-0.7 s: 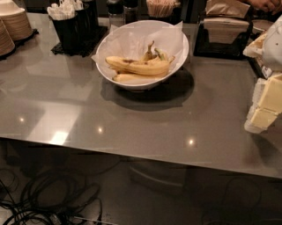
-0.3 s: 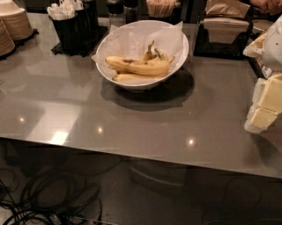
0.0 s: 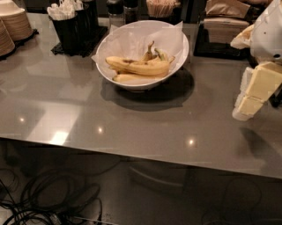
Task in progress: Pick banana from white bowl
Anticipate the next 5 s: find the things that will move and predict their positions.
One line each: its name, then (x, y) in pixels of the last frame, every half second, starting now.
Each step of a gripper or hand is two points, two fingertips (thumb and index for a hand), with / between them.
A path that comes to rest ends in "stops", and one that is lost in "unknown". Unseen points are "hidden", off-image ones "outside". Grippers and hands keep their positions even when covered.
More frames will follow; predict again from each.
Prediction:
robot gripper: (239, 117)/(232, 44) (199, 82)/(190, 16) (181, 71)/(174, 8) (167, 70)/(168, 12) (159, 69)/(165, 15) (154, 69)/(162, 16) (147, 65)/(154, 24) (140, 64)/(146, 33) (125, 70)/(131, 36) (119, 71)/(124, 39) (121, 69)/(124, 40)
human hand: outside (270, 7)/(278, 7) (267, 10)/(273, 9) (265, 11)/(271, 8) (266, 7)/(273, 4) (262, 8)/(268, 6) (257, 18)/(264, 18) (257, 25)/(264, 26) outside outside outside

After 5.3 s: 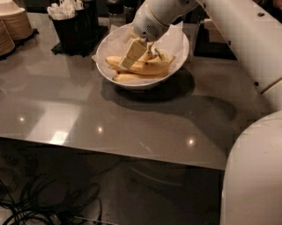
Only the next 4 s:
yellow banana with brown spots: (141, 66) (141, 66) (141, 66) (141, 66) (140, 65) (140, 61) (145, 52) (155, 49) (169, 58)
robot gripper: (123, 67)/(124, 40) (126, 71)/(127, 45) (129, 74)/(129, 50) (132, 77)/(131, 54) (132, 75)/(132, 57) (134, 69)/(134, 53) (140, 59)/(142, 42) (148, 56)/(152, 37) (161, 66)/(166, 46)

